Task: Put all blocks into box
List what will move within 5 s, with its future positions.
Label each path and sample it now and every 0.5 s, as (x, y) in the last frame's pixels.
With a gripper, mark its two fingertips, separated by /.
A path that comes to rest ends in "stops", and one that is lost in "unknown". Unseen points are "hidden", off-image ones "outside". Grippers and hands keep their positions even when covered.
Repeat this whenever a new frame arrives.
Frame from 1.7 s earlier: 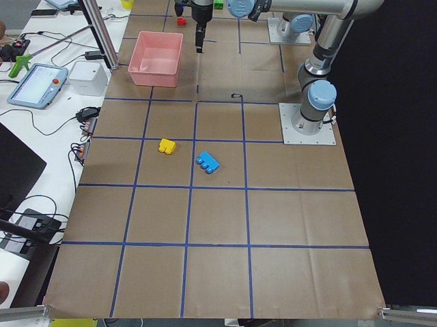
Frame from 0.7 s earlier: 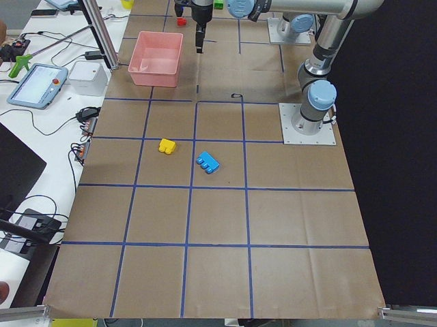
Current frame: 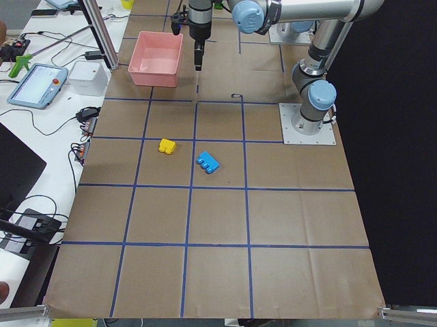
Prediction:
robot's left gripper: (199, 71)/(200, 57) (208, 110)/(210, 93) (217, 134)/(223, 115) (207, 128)/(222, 113) (198, 130)/(216, 118) (194, 150)/(210, 139) (197, 161)/(212, 150) (200, 165)/(214, 154) (204, 168)/(216, 158) (207, 167)/(210, 164) (202, 169)/(204, 168)
robot's right gripper: outside outside outside outside outside outside (218, 3)/outside (219, 6)/outside (219, 8)/(219, 1) (218, 5)/outside outside

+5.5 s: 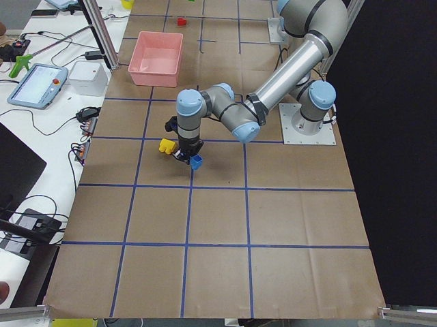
blue block: (193, 159) (181, 124) (169, 89) (160, 63) (156, 49) (157, 56) (159, 63) (159, 66) (159, 67) hidden hidden
green block: (191, 0) (175, 26) (159, 52) (149, 65) (145, 68) (145, 68) (145, 67) (145, 67) (145, 67) hidden hidden
red block: (181, 21) hidden hidden hidden hidden hidden hidden hidden hidden hidden (169, 7)
robot's left gripper: (188, 163)/(190, 163) (169, 131)/(170, 130) (165, 98)/(166, 96) (162, 70)/(162, 69) (156, 53)/(156, 52) (155, 59)/(155, 58) (156, 62)/(155, 52) (152, 54)/(151, 41) (156, 71)/(158, 56) (166, 109)/(173, 91) (162, 128)/(172, 111)
robot's right gripper: outside (172, 25)/(167, 22) (163, 40)/(155, 36) (164, 34)/(156, 30) (176, 1)/outside (187, 5)/outside (186, 21)/(185, 13) (183, 24)/(182, 16) (182, 25)/(182, 20) (181, 18)/(182, 15) (170, 2)/(169, 0)

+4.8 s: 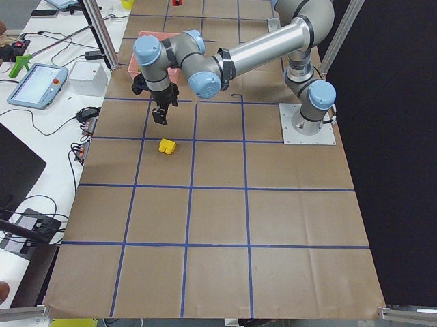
yellow block: (167, 146) (167, 146) (167, 146) (167, 146) (167, 145) (165, 144) (161, 143) (154, 118) (147, 88) (141, 57) (145, 58)
red block: (177, 2) (160, 13) (158, 36) (164, 58) (169, 54) (171, 52) (171, 52) hidden hidden (171, 52) (171, 52)
robot's left gripper: (166, 124)/(175, 107) (157, 132)/(167, 116) (158, 145)/(167, 130) (164, 153)/(172, 138) (168, 154)/(175, 142) (167, 151)/(170, 146) (162, 149)/(163, 147) (154, 128)/(155, 127) (150, 93)/(151, 91) (149, 61)/(149, 60) (149, 60)/(149, 59)
robot's right gripper: (177, 6)/(178, 3) (160, 9)/(159, 7) (153, 35)/(151, 33) (155, 33)/(149, 27) (174, 22)/(170, 17) outside outside outside (227, 1)/outside stops

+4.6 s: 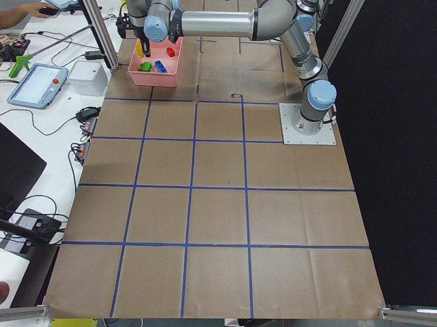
yellow block: (140, 50) (147, 60) (153, 70) stops
robot's left gripper: (148, 58)/(148, 56) (149, 63)/(149, 61) (150, 62)/(147, 51) (153, 55)/(152, 41) (171, 65)/(173, 50) (184, 59)/(186, 45) (189, 52)/(192, 38) (189, 54)/(192, 41) (190, 54)/(193, 41) (193, 54)/(196, 40) (195, 53)/(197, 40)

